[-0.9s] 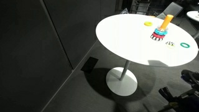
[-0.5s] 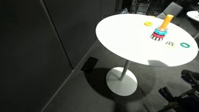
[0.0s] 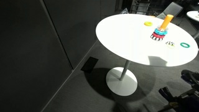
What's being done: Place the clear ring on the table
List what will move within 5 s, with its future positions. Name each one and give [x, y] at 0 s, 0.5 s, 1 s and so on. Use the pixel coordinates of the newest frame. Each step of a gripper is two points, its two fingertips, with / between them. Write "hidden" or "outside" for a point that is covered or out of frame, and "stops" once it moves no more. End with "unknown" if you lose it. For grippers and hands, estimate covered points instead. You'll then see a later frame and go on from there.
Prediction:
black robot gripper: outside outside [182, 7]/[192, 9] [179, 10]/[189, 12] [172, 18]/[182, 20] [170, 20]/[180, 22] [169, 21]/[179, 24] [165, 23]/[176, 25] [161, 26]/[173, 27] [158, 28]/[169, 29] [156, 28]/[168, 29]

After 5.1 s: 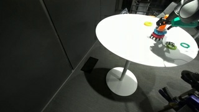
clear plastic ring: [162, 29] [162, 29] [163, 28] [165, 22] [168, 14] [169, 13] [167, 19] [165, 28] [164, 34] [162, 41] [161, 46]
black robot gripper: [156, 28]/[167, 30] [157, 29]/[168, 30] [157, 28]/[168, 29] [159, 23]/[170, 24] [161, 15]/[173, 17] [162, 14]/[174, 16] [161, 20]/[172, 22] [159, 29]/[170, 30] [158, 34]/[169, 36] [157, 40]/[169, 41] [158, 44]/[170, 45]

